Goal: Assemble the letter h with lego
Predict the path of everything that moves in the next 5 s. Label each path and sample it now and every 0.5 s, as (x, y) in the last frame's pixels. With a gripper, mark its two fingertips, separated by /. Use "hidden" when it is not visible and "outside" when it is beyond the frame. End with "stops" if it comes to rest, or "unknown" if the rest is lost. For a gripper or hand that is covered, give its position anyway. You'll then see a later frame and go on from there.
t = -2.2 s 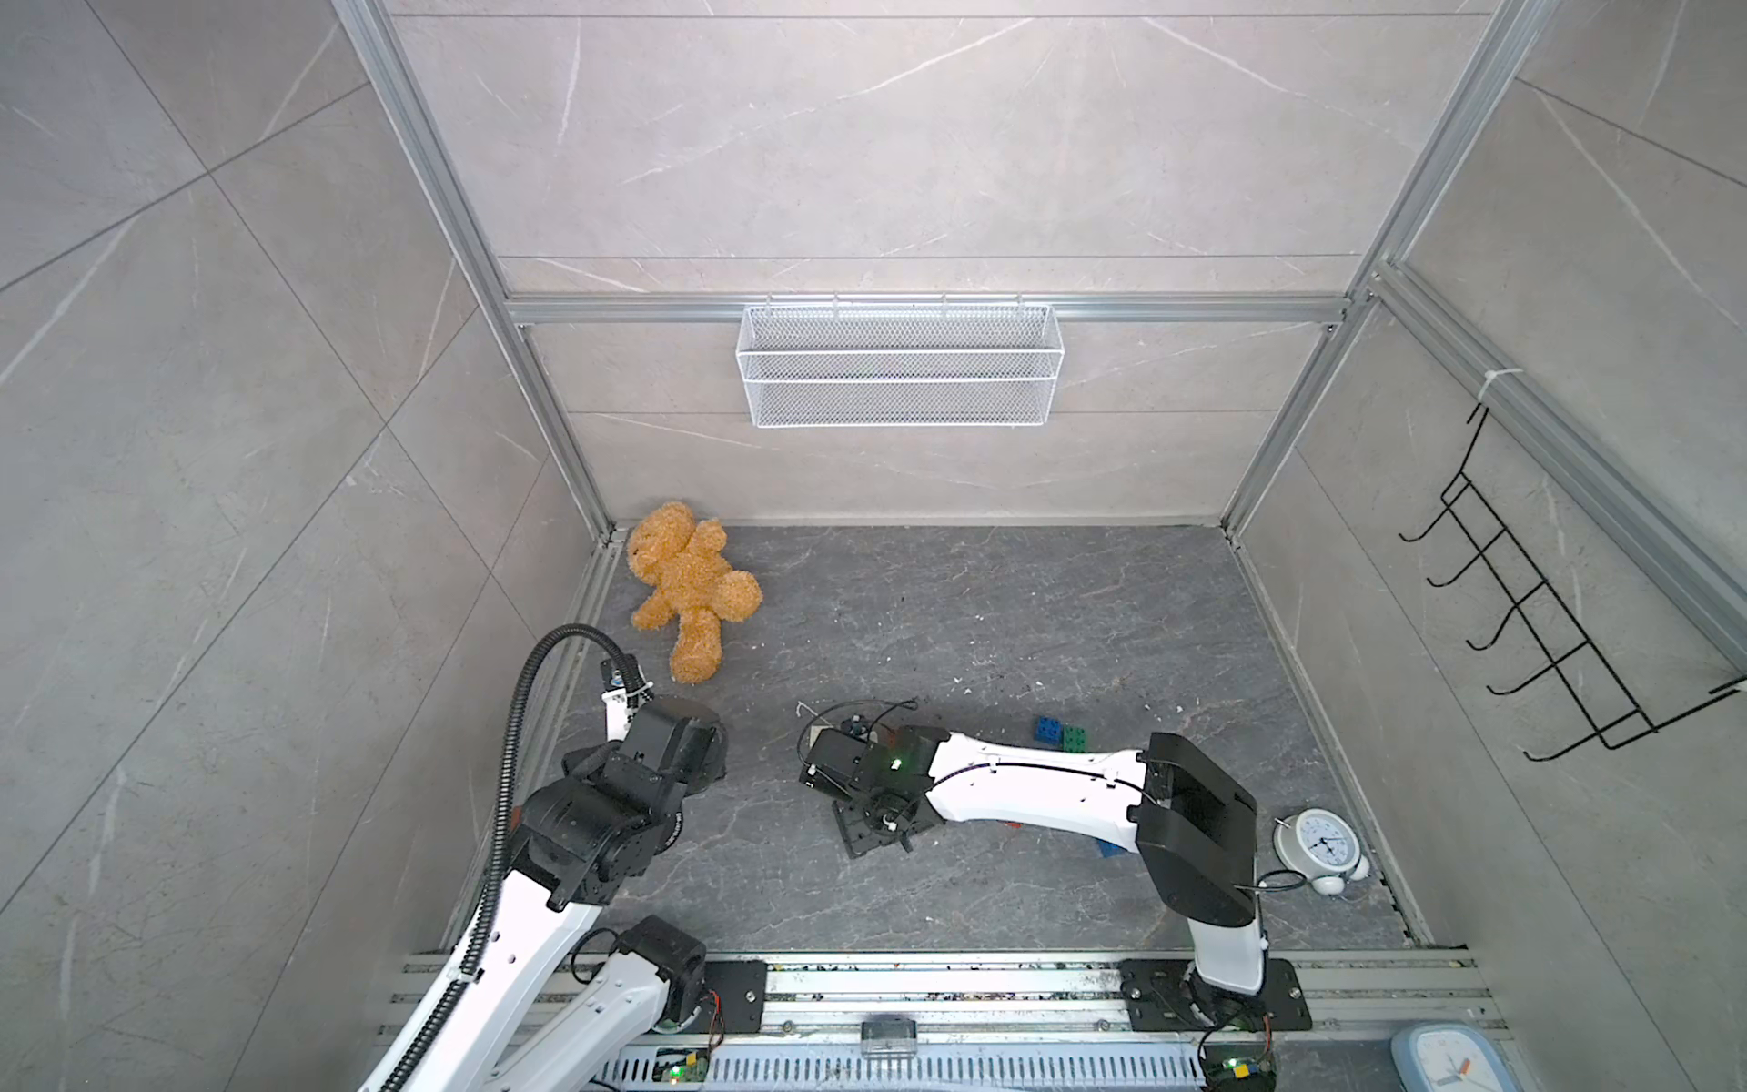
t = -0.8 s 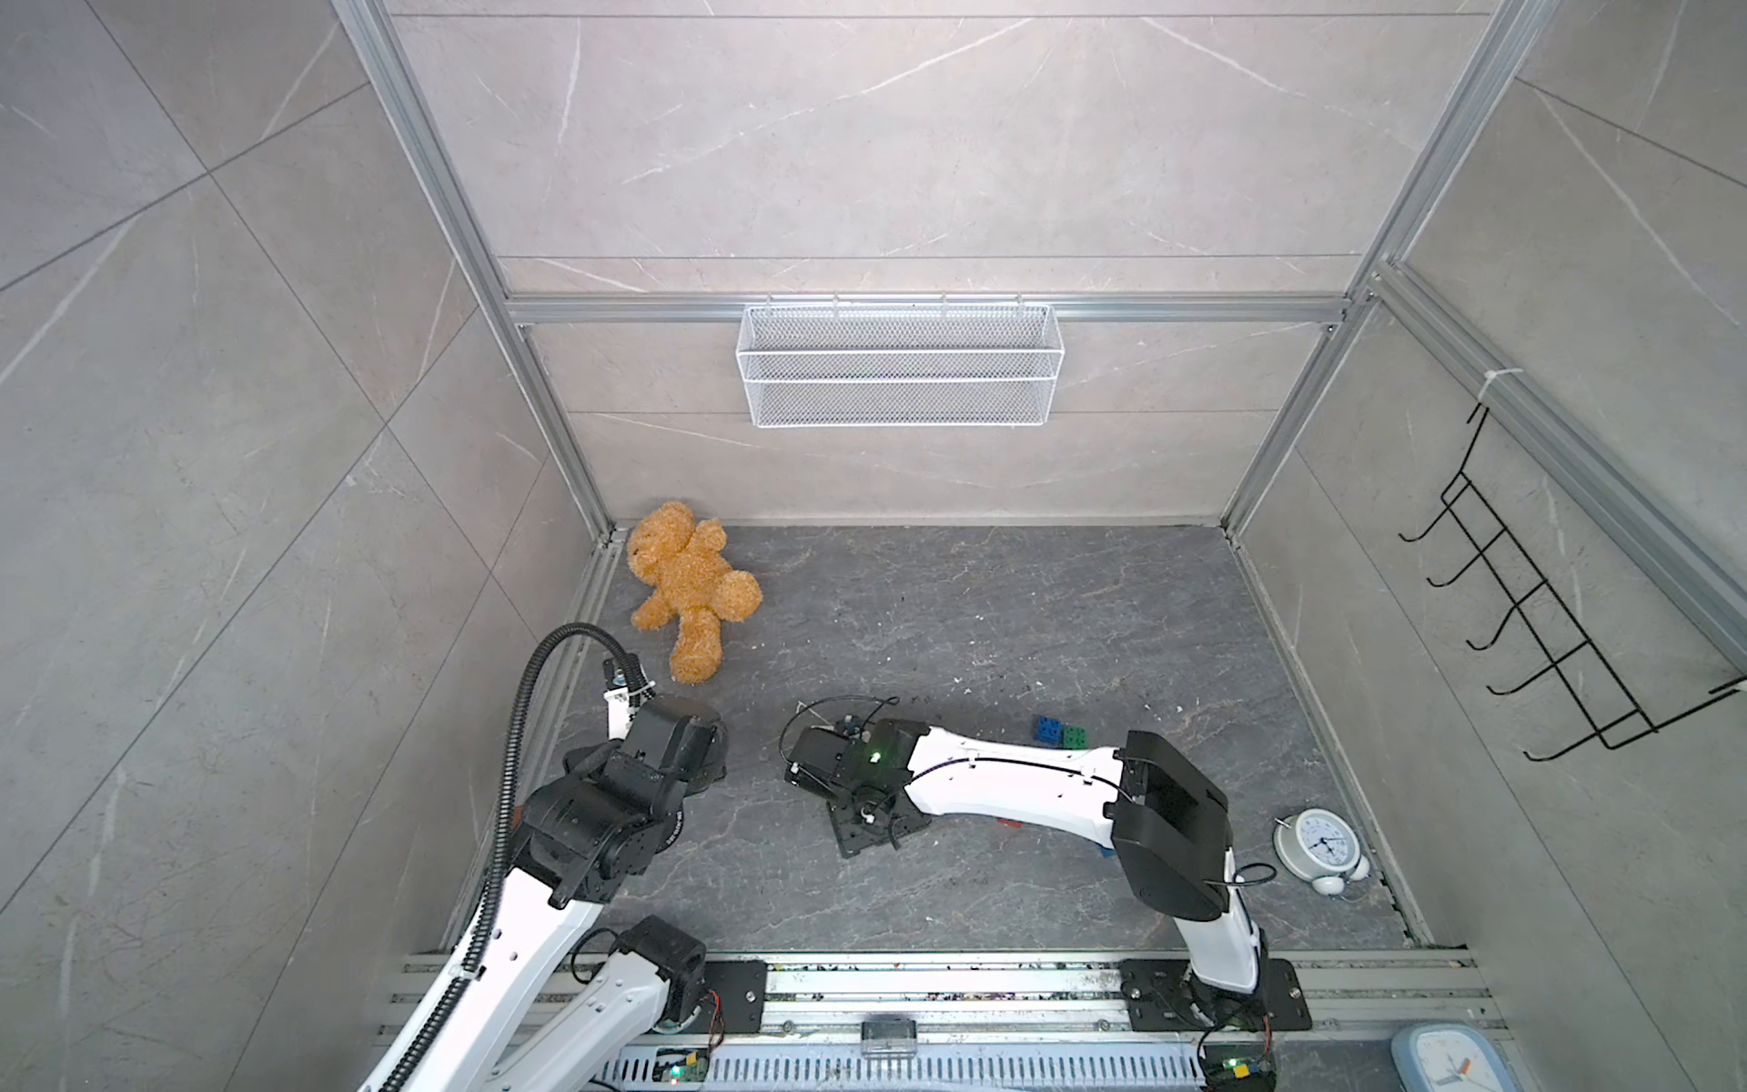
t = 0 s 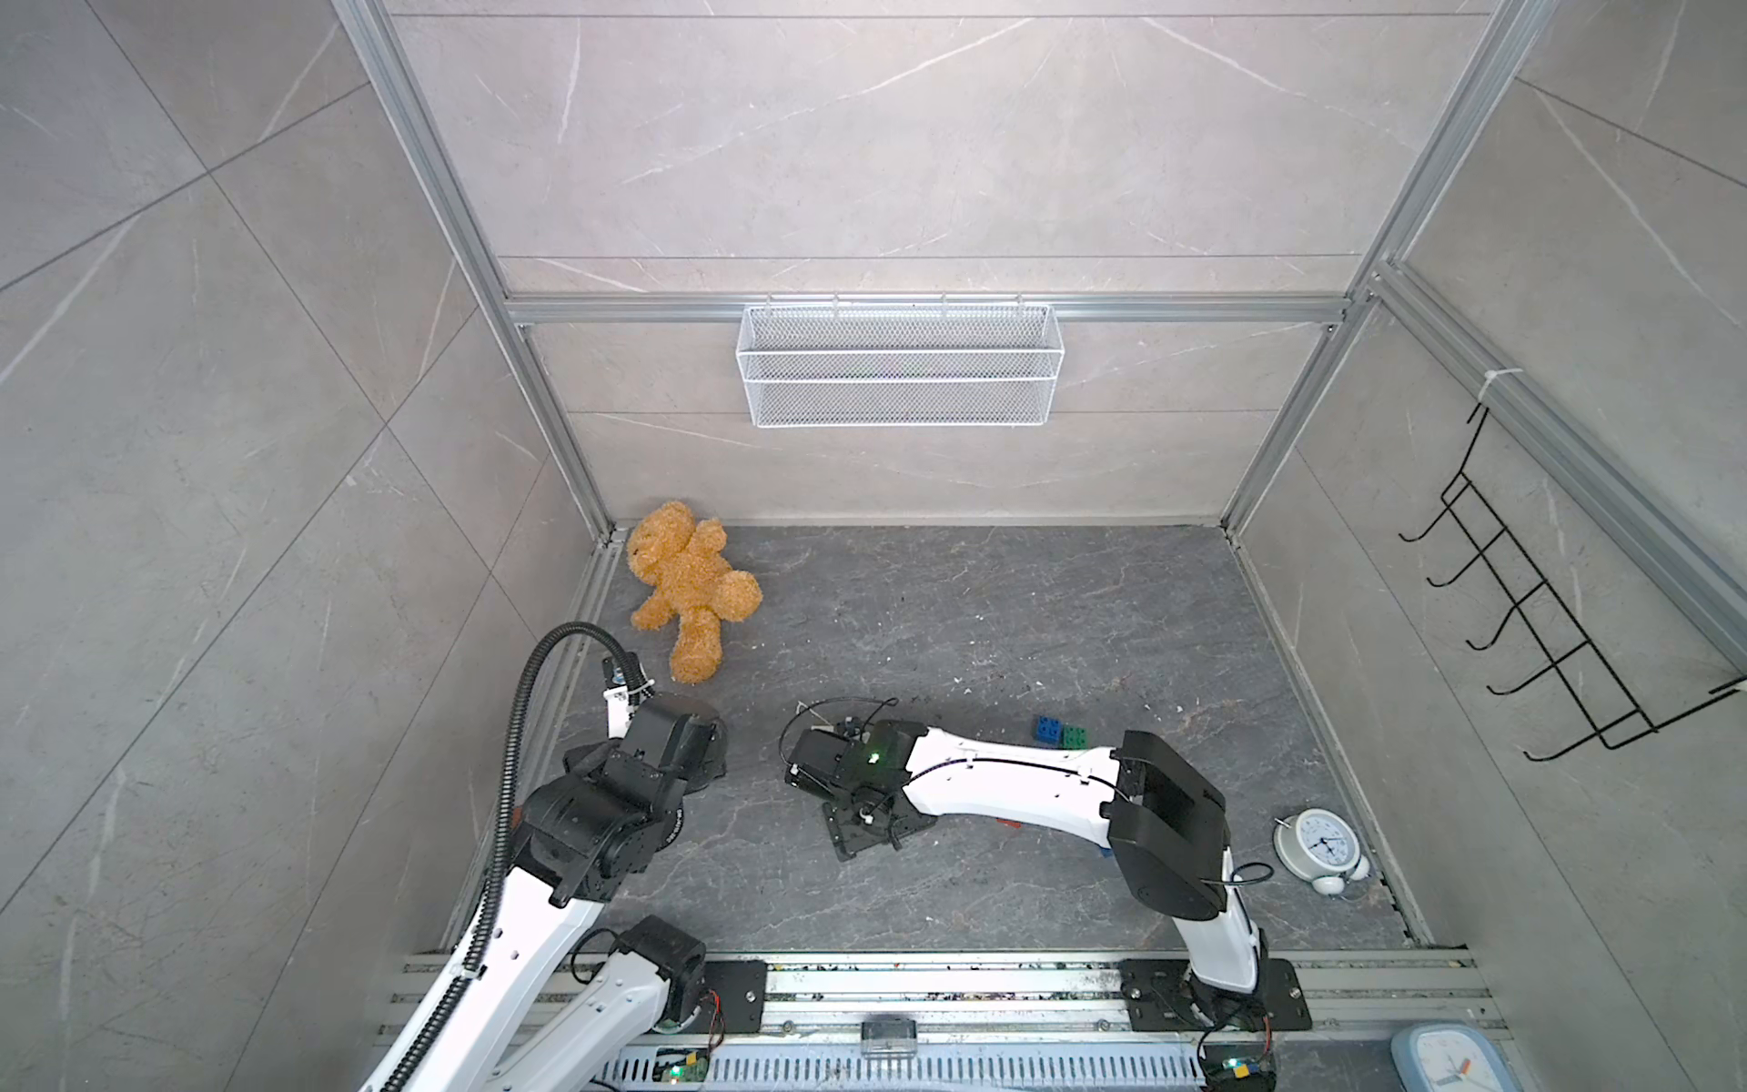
robot's right gripper: (850, 837)/(905, 815) (851, 828)/(904, 807) (850, 828)/(897, 808) (851, 831)/(901, 810) (853, 830)/(898, 810) (855, 836)/(899, 812) (855, 836)/(898, 811) (861, 836)/(903, 810) (861, 837)/(902, 811) (859, 832)/(902, 810) (860, 798)/(907, 790)

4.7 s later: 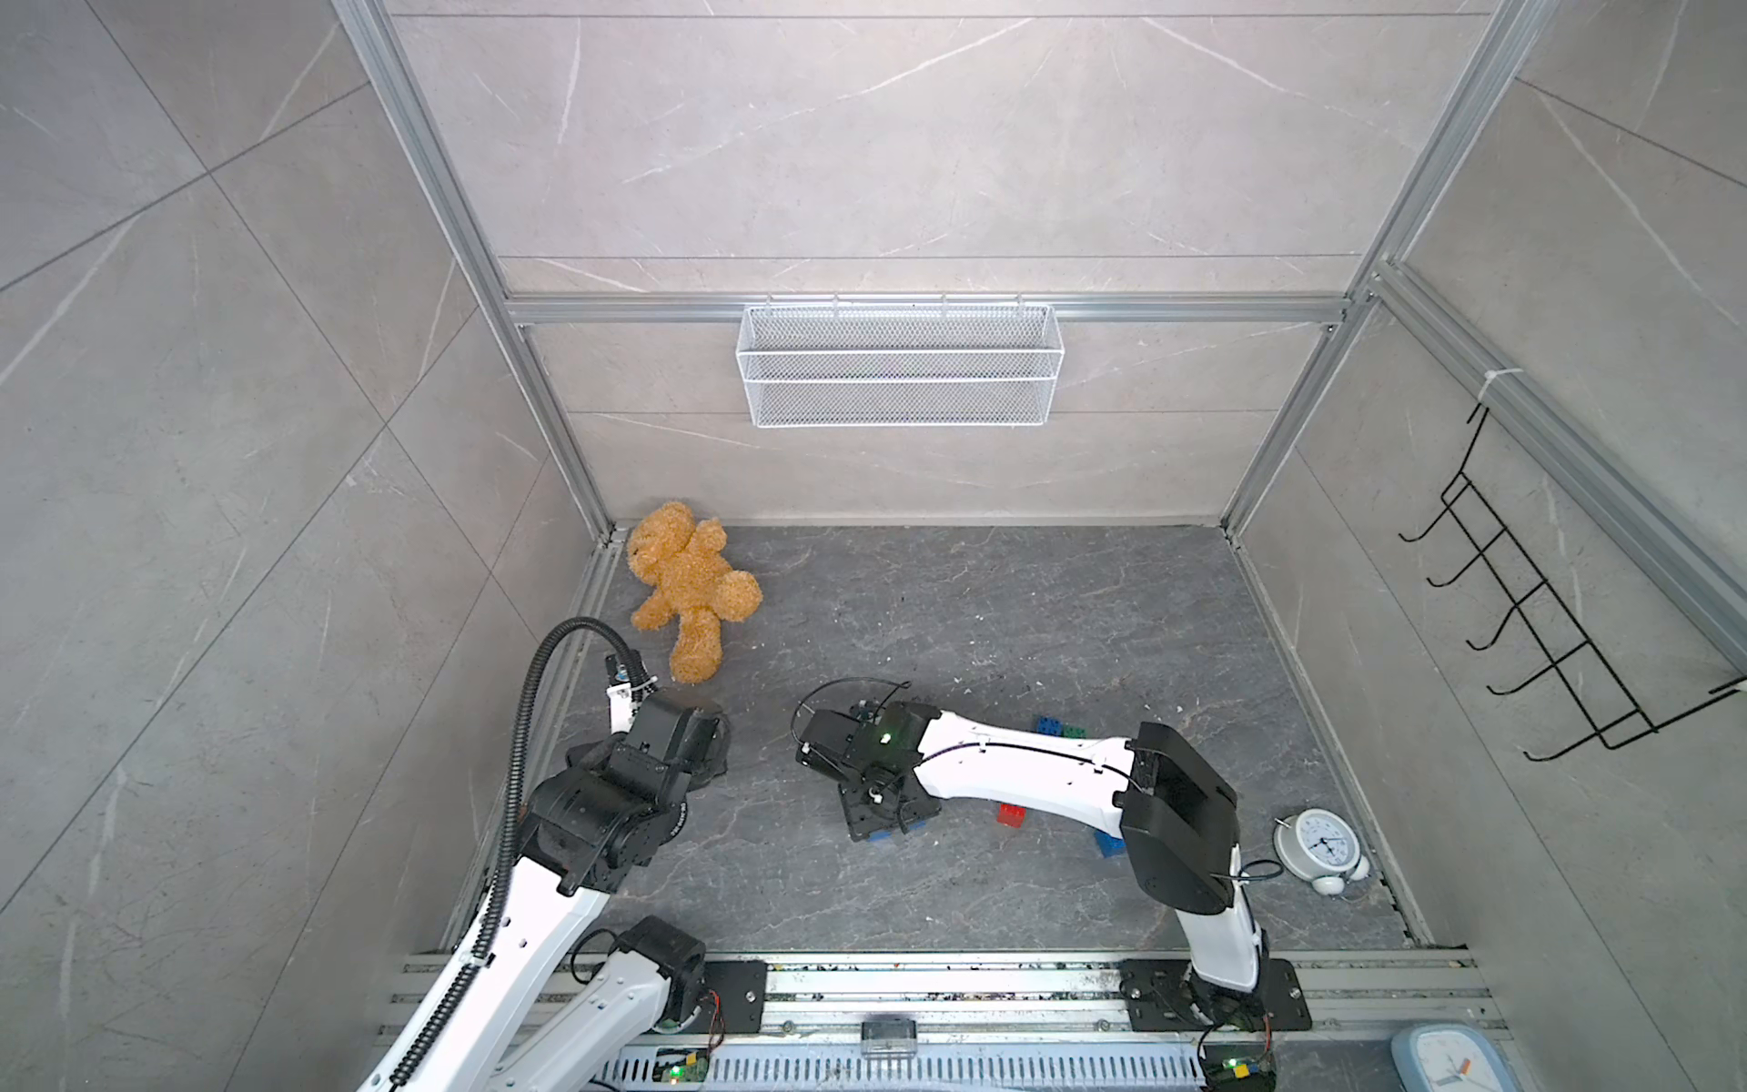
robot's left gripper: (607, 752)/(694, 728) (611, 753)/(697, 729) (613, 752)/(700, 729) (619, 752)/(705, 731) (621, 752)/(707, 731) (648, 749)/(732, 735) (706, 758)/(783, 756) (709, 758)/(786, 756) (708, 757)/(784, 755) (708, 758)/(784, 756) (692, 752)/(770, 749)
robot's right gripper: (864, 818)/(910, 804) (864, 803)/(911, 796) (863, 802)/(910, 797) (858, 802)/(908, 796) (861, 769)/(921, 762) (866, 734)/(917, 725) (867, 738)/(911, 732) (876, 743)/(912, 740) stops

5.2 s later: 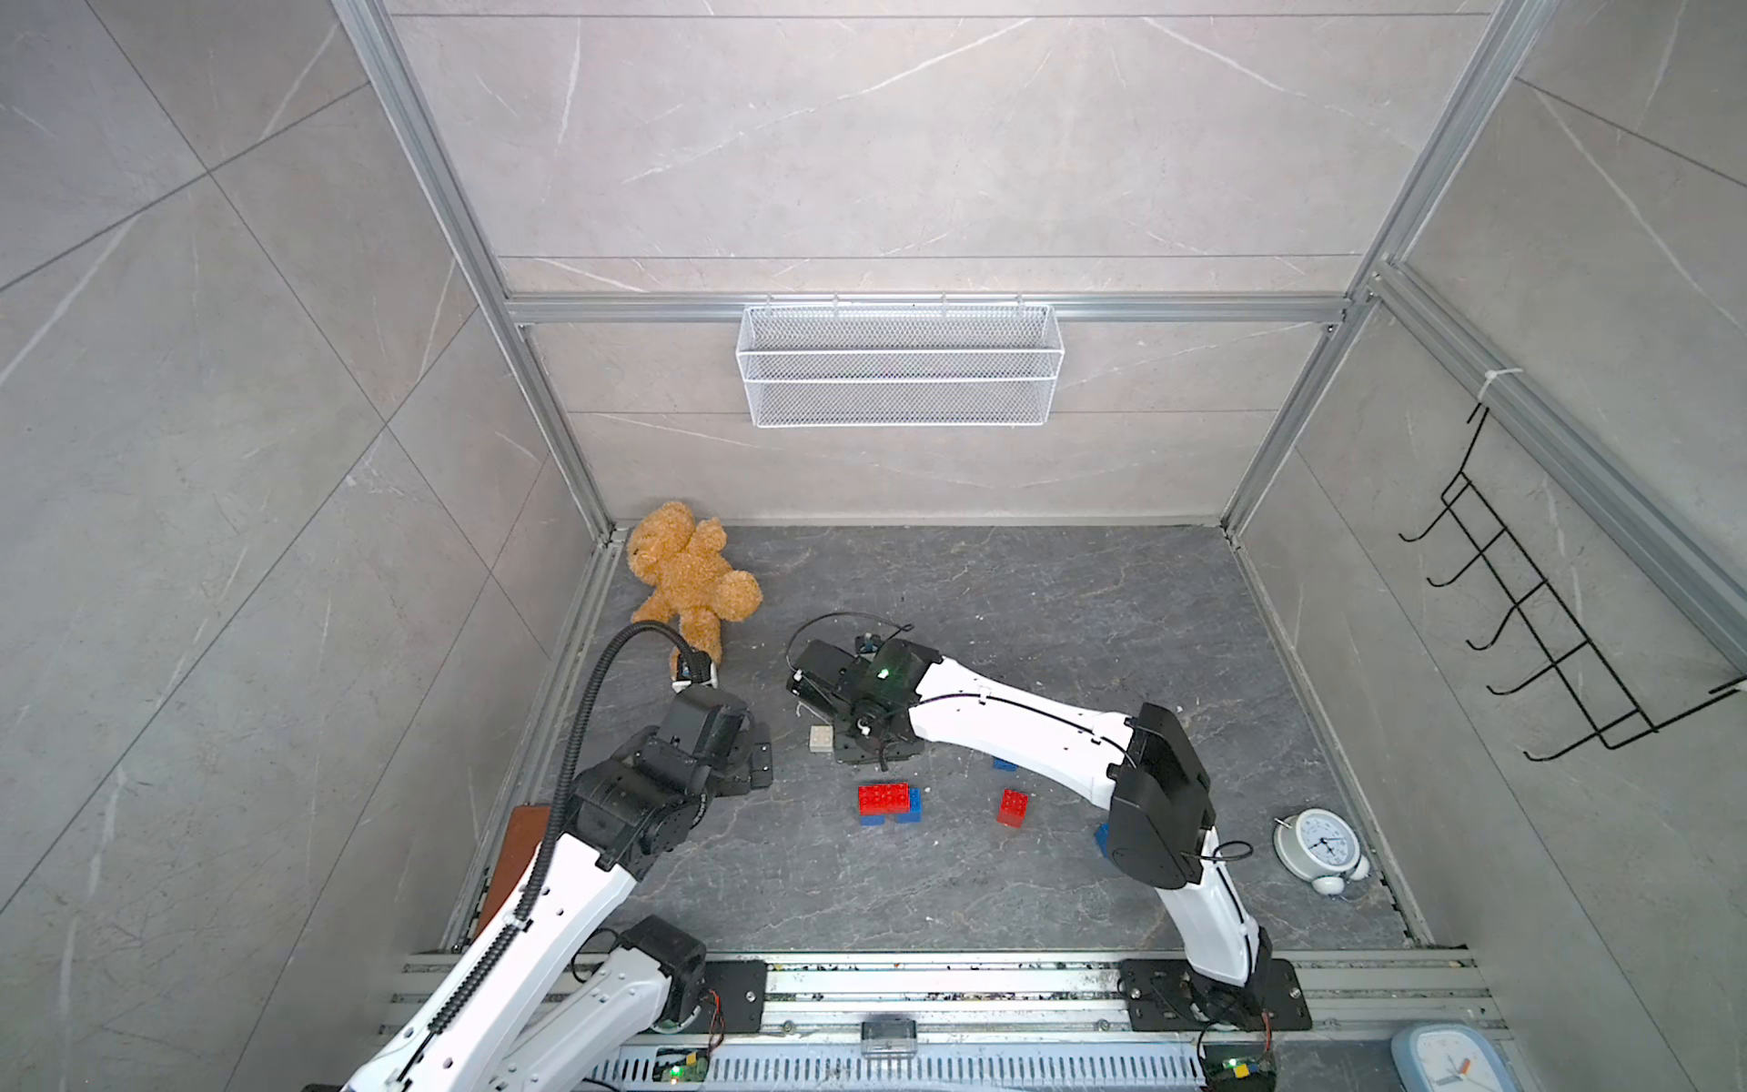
robot's right gripper: (863, 744)/(887, 741) (860, 786)/(884, 783) (857, 790)/(882, 788) stops

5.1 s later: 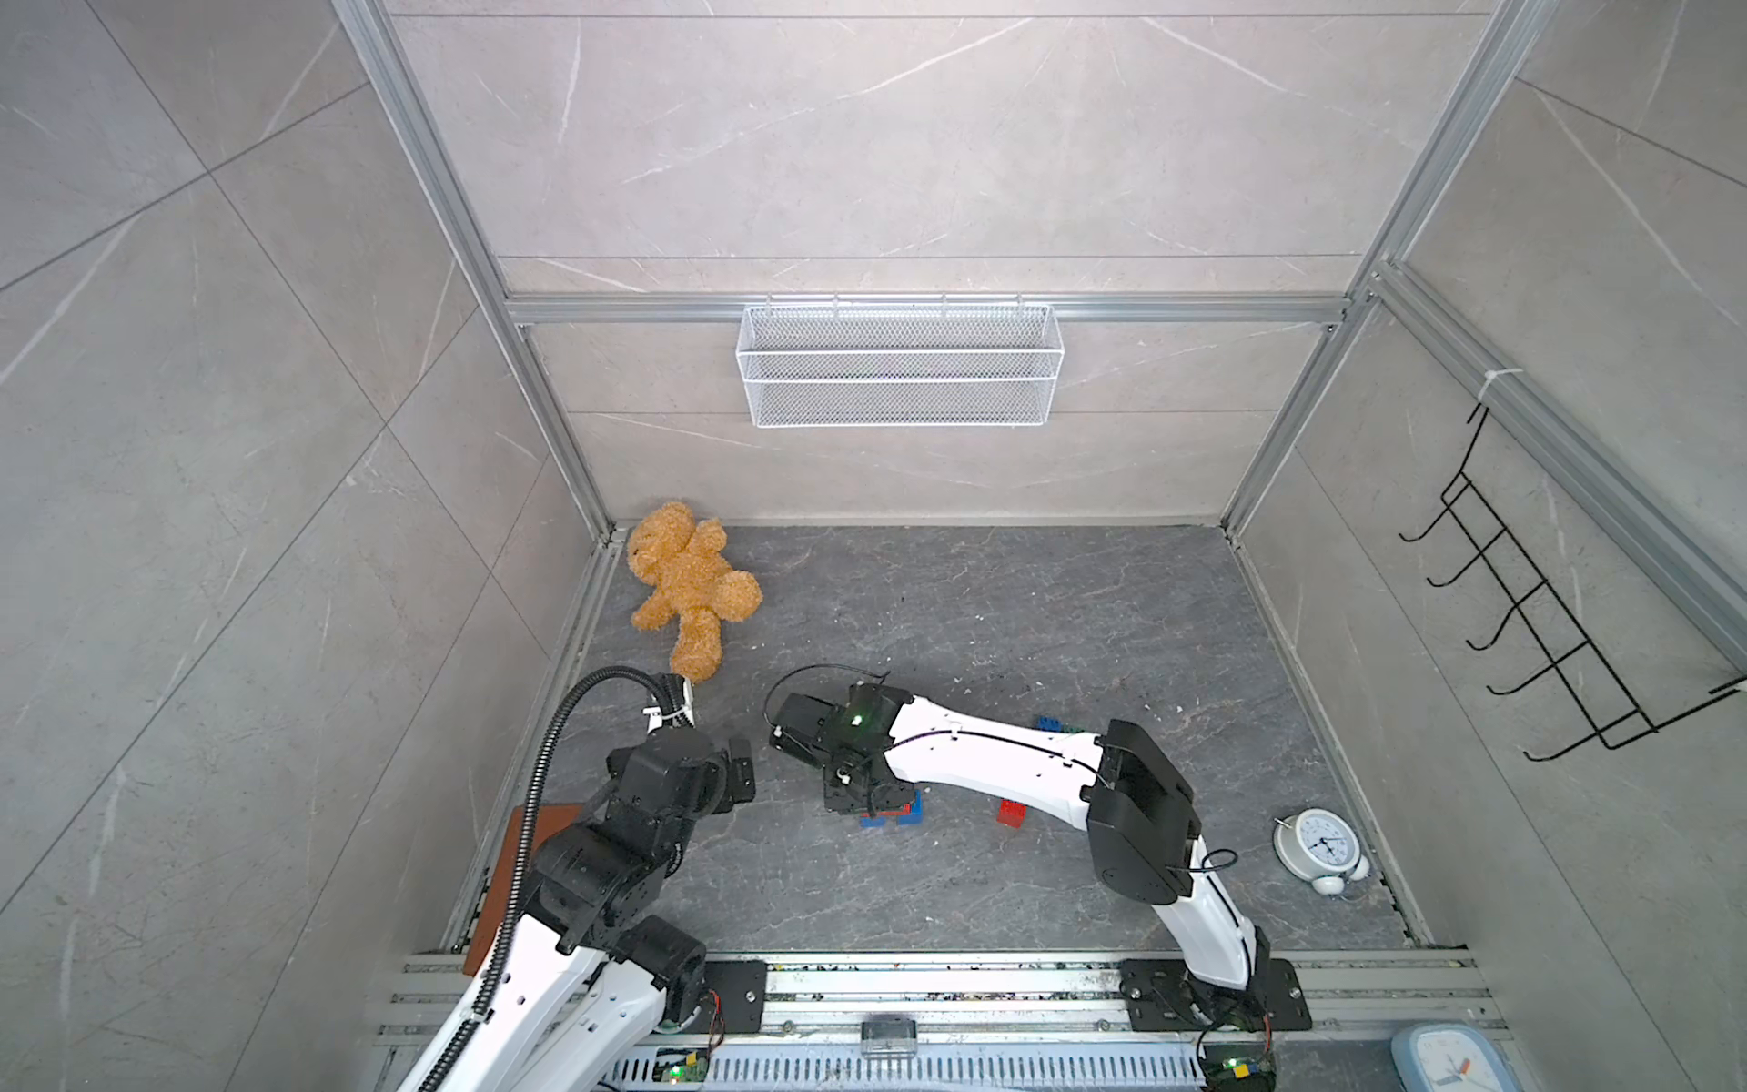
robot's left gripper: (659, 747)/(741, 739) (659, 748)/(741, 739) (658, 747)/(740, 738) (658, 747)/(739, 738) (658, 747)/(739, 738) (657, 748)/(739, 738) (670, 741)/(751, 733) (742, 746)/(808, 734) (788, 722)/(842, 714) (799, 733)/(840, 726) (804, 738)/(837, 732)
robot's right gripper: (859, 801)/(883, 799) (858, 798)/(882, 795) (855, 798)/(885, 795) (842, 801)/(888, 795) (839, 804)/(900, 795) (842, 797)/(902, 788) (865, 749)/(946, 740) (985, 777)/(1067, 761) (1040, 803)/(1120, 780) (1052, 812)/(1131, 785) (1056, 808)/(1136, 781)

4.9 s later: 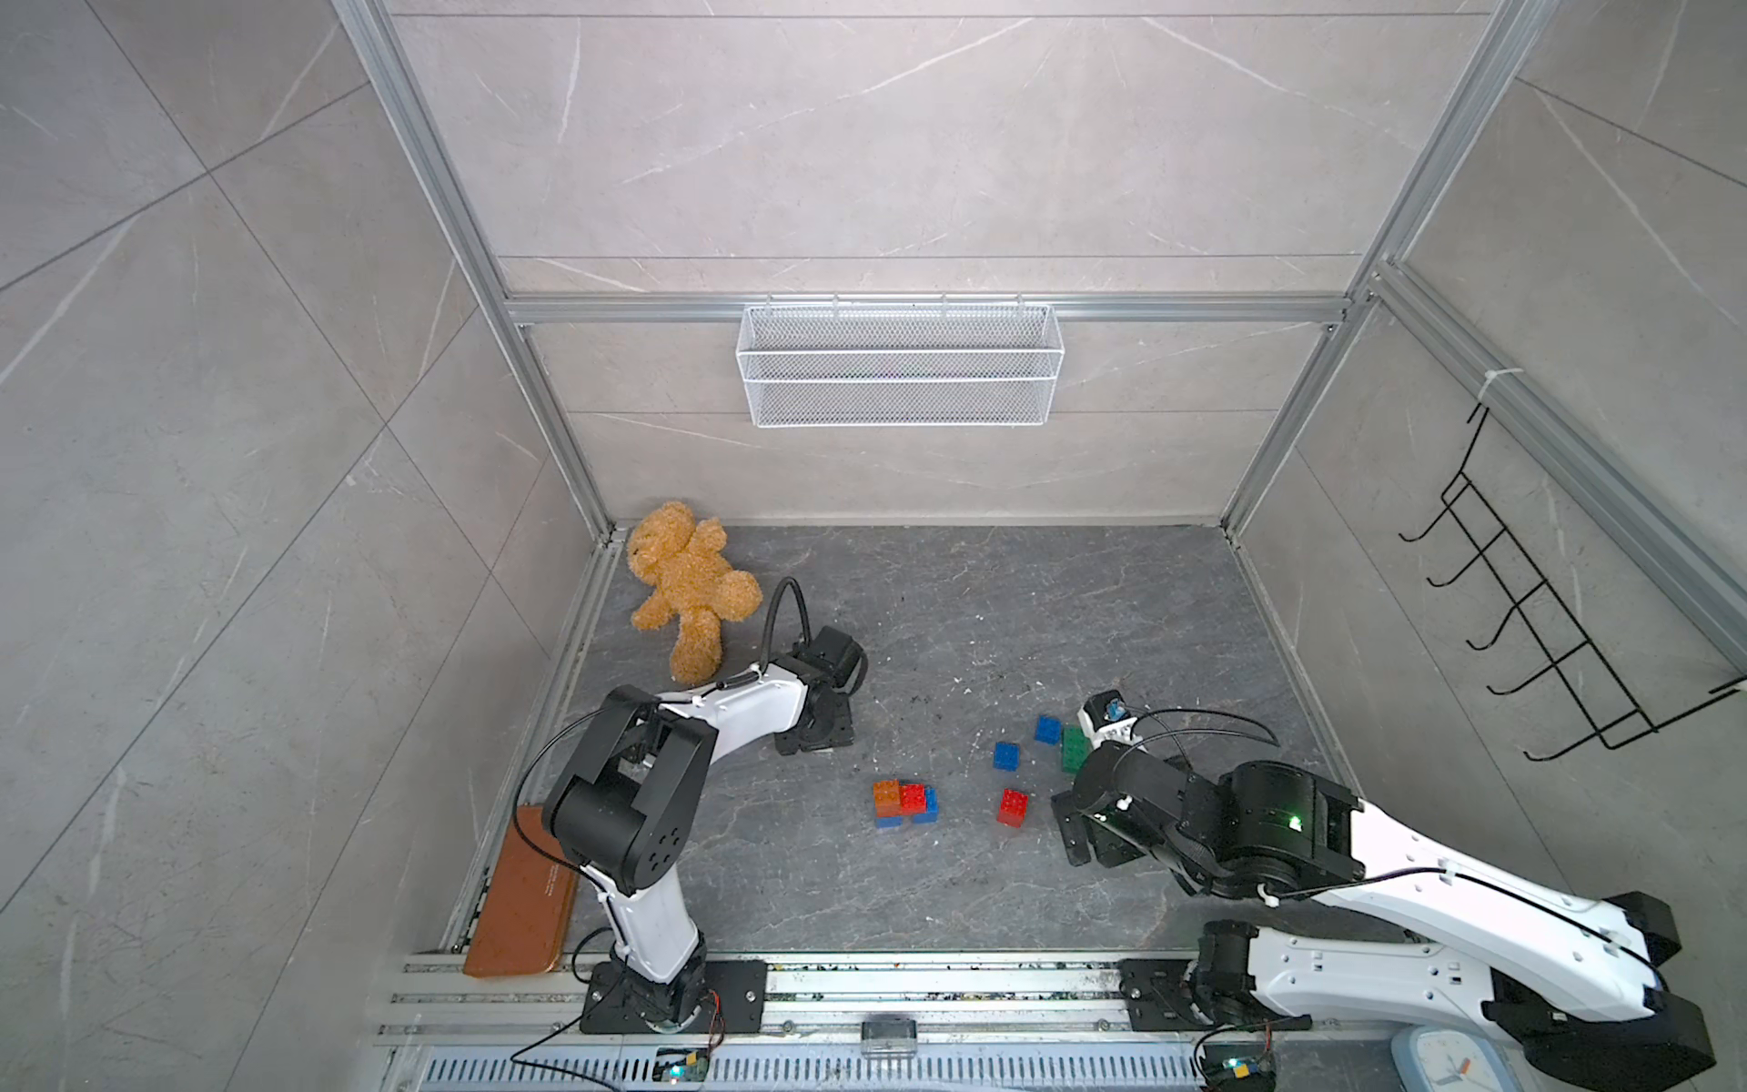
robot's left gripper: (801, 739)/(837, 733) (812, 738)/(834, 734) (813, 744)/(834, 741) (857, 762)/(881, 757) (888, 782)/(912, 778) (874, 781)/(898, 776) stops

